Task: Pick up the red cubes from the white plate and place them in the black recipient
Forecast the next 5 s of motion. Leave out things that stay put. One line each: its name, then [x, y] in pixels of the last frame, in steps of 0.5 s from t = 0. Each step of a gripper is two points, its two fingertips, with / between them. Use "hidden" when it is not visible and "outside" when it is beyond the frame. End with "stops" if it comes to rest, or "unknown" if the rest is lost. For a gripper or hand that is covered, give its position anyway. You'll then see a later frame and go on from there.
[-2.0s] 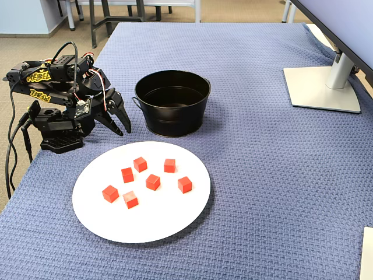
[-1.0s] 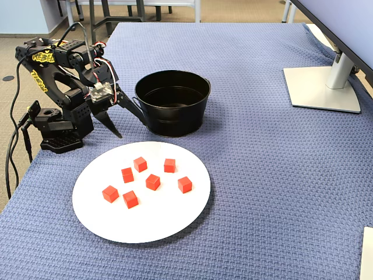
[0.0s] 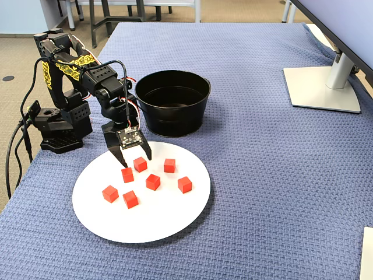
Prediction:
red cube: [140, 164] [139, 163] [144, 145] [165, 93] [173, 92] [173, 106] hidden hidden hidden hidden hidden
red cube: [170, 166] [170, 166] [170, 166] [170, 166] [170, 166] [170, 166] [169, 165] [169, 165] [168, 163] [168, 155] [171, 131]
gripper: [130, 169]/[144, 165] [134, 170]/[137, 169] [137, 151]/[139, 151] [162, 85]/[164, 84] [167, 74]/[182, 65] [163, 135]/[177, 133] [154, 162]/[167, 164] [156, 168]/[166, 169] [162, 167]/[172, 167] [161, 166]/[166, 166] [168, 139]/[170, 138]

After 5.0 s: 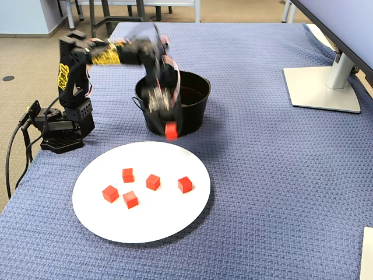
red cube: [171, 131] [175, 88] [185, 103] stops
red cube: [185, 184] [185, 184] [185, 184] [185, 184] [185, 184] [185, 184] [184, 181] [181, 124] [168, 76] [163, 108] [163, 108]
gripper: [168, 139]/[170, 138] [172, 90]/[176, 88] [173, 112]/[193, 105] [167, 166]/[186, 157] [173, 182]/[185, 176] [179, 190]/[190, 185] [180, 190]/[182, 189] [178, 131]/[180, 130] [167, 78]/[171, 76] [170, 109]/[188, 100] [148, 157]/[164, 149]

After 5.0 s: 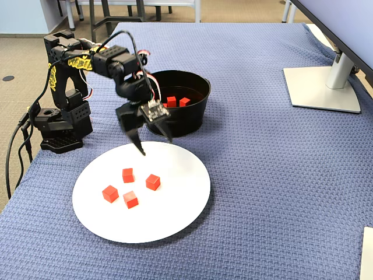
red cube: [153, 182] [153, 182] [153, 182] [153, 182] [153, 182] [158, 161] [167, 126] [176, 92] [179, 105] [181, 109] [181, 109]
gripper: [148, 157]/[164, 149] [148, 171]/[164, 158] [148, 183]/[161, 170] [152, 188]/[164, 175] [152, 192]/[162, 180] [155, 190]/[157, 187] [173, 160]/[175, 159] [181, 102]/[182, 101] [179, 82]/[187, 71] [178, 128]/[187, 122] [135, 187]/[149, 180]

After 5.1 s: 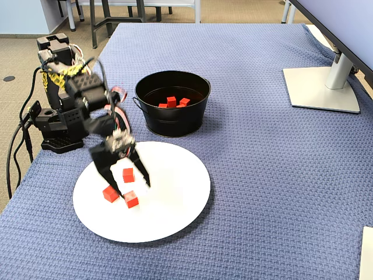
red cube: [131, 199] [131, 199] [132, 199] [147, 164] [161, 121] [169, 96] [173, 108] stops
gripper: [129, 198]/[143, 191] [123, 216]/[138, 209] [129, 209]/[140, 203] [139, 186]/[141, 185] [170, 110]/[172, 109] [167, 90]/[177, 81] [162, 139]/[174, 129] [151, 164]/[164, 156] [123, 179]/[138, 176] [118, 189]/[133, 186] [123, 188]/[138, 186]

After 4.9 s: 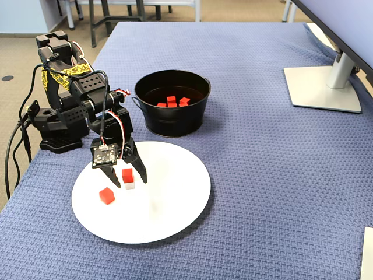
red cube: [128, 175] [128, 175] [128, 175] [126, 175] [138, 154] [158, 117] [175, 88] hidden hidden hidden hidden
gripper: [123, 190]/[138, 187] [122, 183]/[136, 181] [120, 184]/[133, 182] [123, 181]/[130, 179] [123, 179]/[125, 179] [156, 131]/[158, 131] [171, 83]/[173, 82] [164, 109]/[180, 99] [125, 178]/[141, 168] [119, 191]/[133, 182] [116, 194]/[130, 186]

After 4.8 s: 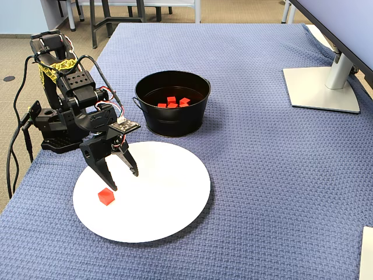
red cube: [105, 197] [105, 197] [105, 197] [105, 197] [107, 192] [133, 150] [159, 108] [174, 82] hidden hidden hidden
gripper: [119, 192]/[132, 184] [110, 203]/[125, 195] [101, 209]/[117, 201] [98, 210]/[110, 203] [102, 207]/[104, 206] [128, 168]/[130, 167] [165, 98]/[167, 97] [165, 73]/[178, 63] [151, 102]/[151, 101] [135, 132]/[135, 132] [133, 132]/[133, 132]

